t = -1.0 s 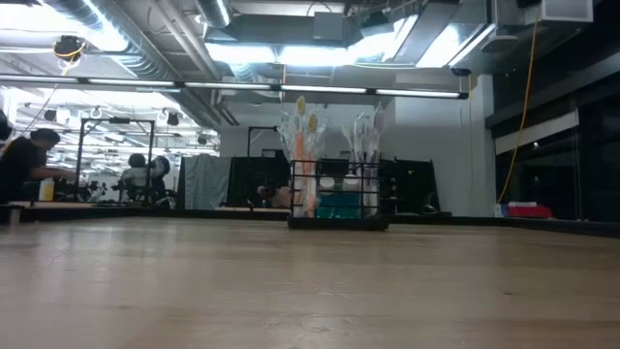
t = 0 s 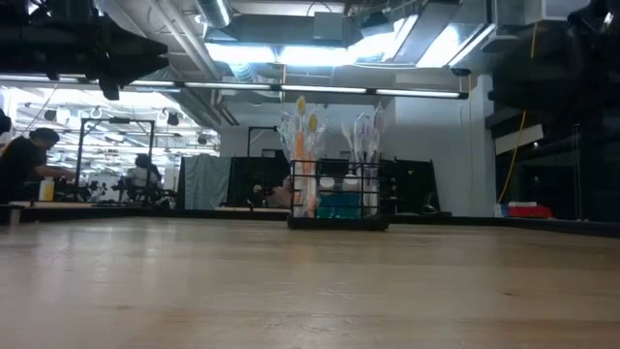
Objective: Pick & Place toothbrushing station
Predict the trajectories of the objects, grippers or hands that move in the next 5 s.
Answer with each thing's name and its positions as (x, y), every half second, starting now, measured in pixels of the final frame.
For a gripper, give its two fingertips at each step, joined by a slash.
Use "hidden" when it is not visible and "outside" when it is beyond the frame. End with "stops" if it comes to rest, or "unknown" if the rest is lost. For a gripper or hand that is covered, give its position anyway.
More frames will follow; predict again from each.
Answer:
robot's left gripper: (170, 63)/(169, 51) (167, 96)/(169, 86) (165, 109)/(169, 96) (166, 109)/(169, 96) (166, 109)/(169, 96) (166, 109)/(169, 95) (166, 109)/(169, 95) (168, 100)/(168, 88) (169, 87)/(163, 75) stops
robot's right gripper: (493, 69)/(489, 87) (495, 93)/(492, 108) (504, 131)/(499, 139) (550, 133)/(529, 146) (526, 116)/(513, 138) (503, 69)/(489, 78) stops

